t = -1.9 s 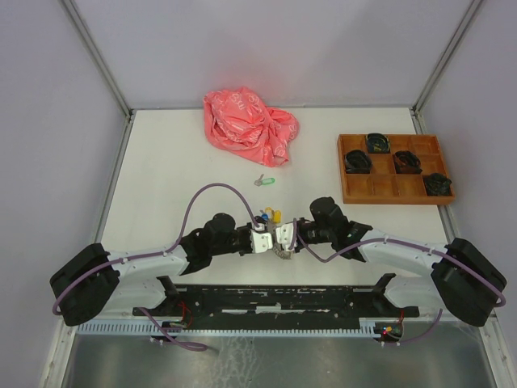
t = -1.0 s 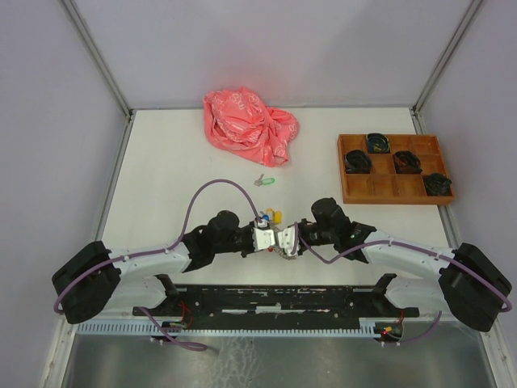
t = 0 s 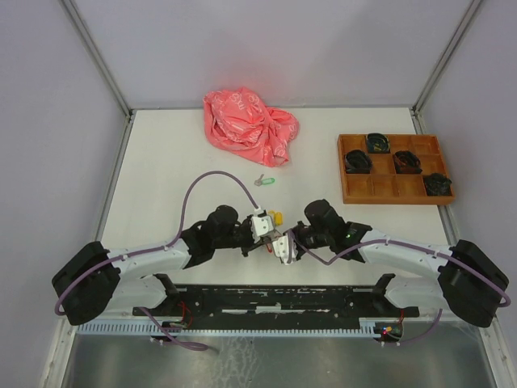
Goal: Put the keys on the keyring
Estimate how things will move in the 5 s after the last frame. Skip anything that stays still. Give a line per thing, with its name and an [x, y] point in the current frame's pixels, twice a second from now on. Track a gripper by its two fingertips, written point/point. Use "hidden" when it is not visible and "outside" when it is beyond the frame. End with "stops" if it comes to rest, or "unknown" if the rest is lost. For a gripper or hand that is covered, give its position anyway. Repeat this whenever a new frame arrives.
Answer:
robot's left gripper: [271, 241]/[271, 241] [270, 236]/[270, 236] [268, 233]/[268, 233] [268, 231]/[268, 231] [263, 224]/[267, 230] [266, 226]/[271, 234] [270, 225]/[273, 233] [274, 229]/[275, 236] [275, 232]/[275, 235] [275, 231]/[275, 231] [274, 230]/[274, 230]
robot's right gripper: [276, 241]/[276, 241] [274, 237]/[274, 237] [275, 233]/[275, 233] [277, 232]/[277, 232] [278, 230]/[278, 230] stops

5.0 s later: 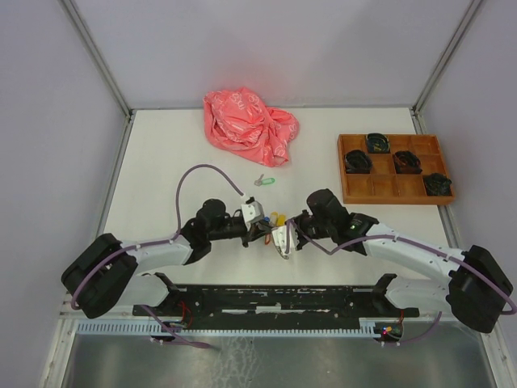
robot's left gripper: [274, 230]/[274, 230] [273, 224]/[273, 224] [273, 223]/[273, 223] [273, 221]/[273, 221] [270, 217]/[270, 217] [269, 221]/[271, 223] [263, 216]/[268, 225] [266, 223]/[270, 233] [271, 223]/[273, 232] [274, 226]/[274, 227] [273, 224]/[273, 224]
robot's right gripper: [281, 228]/[281, 228] [276, 225]/[276, 225] [276, 223]/[276, 223] [275, 222]/[275, 222] [271, 219]/[271, 219] [273, 221]/[273, 221] [276, 221]/[276, 221] [277, 224]/[277, 224] [277, 224]/[277, 224] [277, 226]/[277, 226] [280, 223]/[280, 223]

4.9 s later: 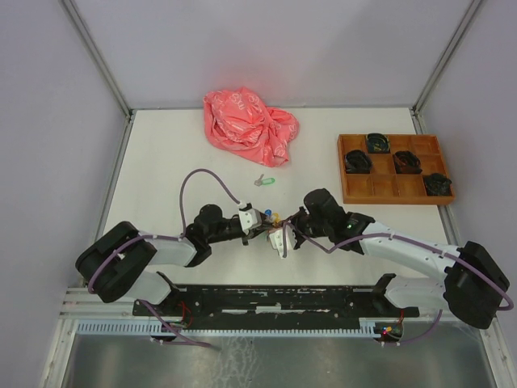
robot's left gripper: [273, 225]/[273, 225] [273, 223]/[273, 223] [269, 221]/[269, 221] [263, 224]/[263, 224] [264, 227]/[264, 227] [262, 225]/[268, 229] [263, 229]/[270, 232] [267, 232]/[274, 234] [271, 234]/[272, 234] [274, 234]/[274, 234] [271, 226]/[271, 226]
robot's right gripper: [279, 223]/[279, 223] [278, 222]/[278, 222] [276, 221]/[276, 221] [284, 214]/[290, 201] [283, 220]/[304, 204] [281, 230]/[303, 218] [282, 227]/[303, 218] [283, 226]/[305, 218] [283, 227]/[304, 220] [280, 232]/[299, 223] [276, 233]/[291, 223]

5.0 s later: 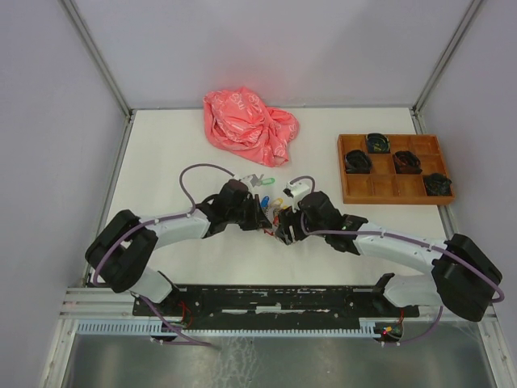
keyring with coloured tagged keys: [277, 219] [275, 220] [273, 222] [275, 229] [275, 236] [271, 239] [272, 240] [273, 240] [274, 241] stops
robot's left gripper: [271, 226]/[271, 226] [268, 225]/[268, 225] [267, 213]/[267, 213] [270, 220]/[270, 220] [270, 232]/[270, 232] [269, 234]/[269, 234] [270, 236]/[270, 236] [270, 237]/[270, 237] [271, 237]/[271, 237] [268, 230]/[270, 236] [272, 233]/[273, 237]
robot's right gripper: [276, 233]/[291, 223] [274, 231]/[289, 220] [276, 224]/[291, 208] [281, 212]/[291, 197] [281, 222]/[286, 208] [273, 243]/[275, 229] [273, 238]/[274, 230] [273, 239]/[273, 235] [275, 237]/[275, 237] [280, 233]/[280, 233] [280, 235]/[280, 235]

